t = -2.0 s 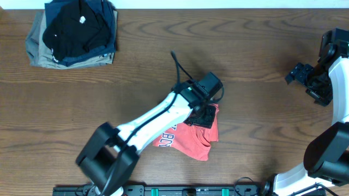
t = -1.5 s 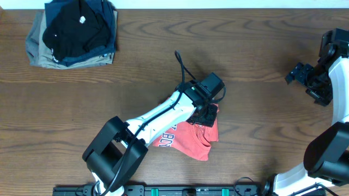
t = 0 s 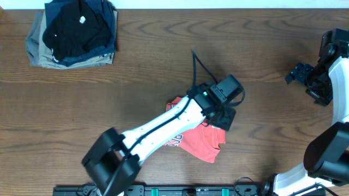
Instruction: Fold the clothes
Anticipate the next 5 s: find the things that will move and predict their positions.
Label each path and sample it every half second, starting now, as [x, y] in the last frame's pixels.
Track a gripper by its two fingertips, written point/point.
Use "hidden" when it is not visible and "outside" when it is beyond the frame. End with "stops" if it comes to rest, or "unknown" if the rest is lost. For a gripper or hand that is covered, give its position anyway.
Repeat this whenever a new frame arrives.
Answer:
robot's left gripper: [216, 119]/[229, 124] [224, 113]/[227, 114] [220, 108]/[223, 108] [229, 97]/[234, 99] [213, 111]/[227, 115] [216, 108]/[237, 115] [171, 114]/[200, 123] [118, 112]/[148, 109] [124, 113]/[148, 109] [143, 125]/[161, 124] [147, 128]/[164, 127]

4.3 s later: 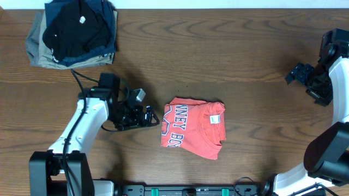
robot's left gripper: [140, 126]/[159, 123] [145, 127]/[162, 126] [148, 125]/[164, 124] [144, 121]/[162, 121] [151, 125]/[166, 124] [161, 122]/[174, 121] [172, 123]/[182, 123] [176, 124]/[177, 124] stops

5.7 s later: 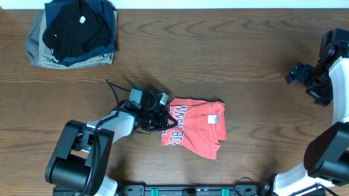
red printed T-shirt: [195, 126] [195, 126] [195, 126] [195, 126] [195, 126] [195, 126] [195, 126] [195, 126] [195, 126] [182, 114] [147, 68]
robot's left gripper: [176, 124]/[176, 124] [176, 124]/[176, 124] [176, 124]/[176, 124] [176, 124]/[176, 124] [176, 124]/[176, 124] [176, 124]/[176, 124] [176, 124]/[176, 124] [176, 124]/[176, 124] [176, 124]/[176, 124] [166, 115]/[166, 115] [133, 62]/[134, 62]

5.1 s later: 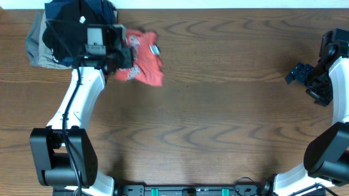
red printed T-shirt: [140, 58] [127, 41] [114, 17] [95, 21] [82, 26] [78, 27] [74, 29] [74, 30] [74, 32] stops
robot's left gripper: [127, 53]/[128, 53] [109, 33]/[110, 33] [95, 7]/[97, 7] [73, 10]/[74, 10] [50, 35]/[52, 34] [30, 39]/[54, 28] outside [68, 21]/[68, 21] outside [38, 30]/[38, 30] outside

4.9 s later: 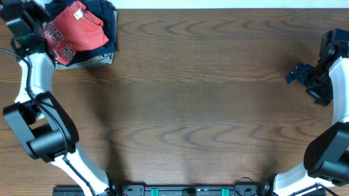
robot's left gripper: outside [80, 10]/[80, 10] [67, 4]/outside [76, 38]/[104, 30] [91, 126]/[124, 129] [90, 146]/[125, 150] [103, 107]/[135, 121] [94, 104]/[121, 105] [91, 110]/[118, 106] [92, 113]/[118, 108] [92, 113]/[118, 108]

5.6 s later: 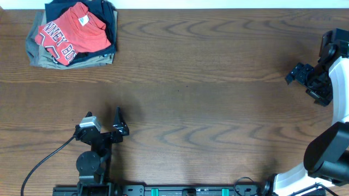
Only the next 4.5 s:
robot's right gripper: [290, 84]/[314, 101] [290, 84]/[314, 101] [284, 75]/[311, 92] [275, 73]/[307, 87] [288, 79]/[321, 93] [250, 102]/[281, 97] [248, 109]/[276, 105] [256, 109]/[284, 109] stops

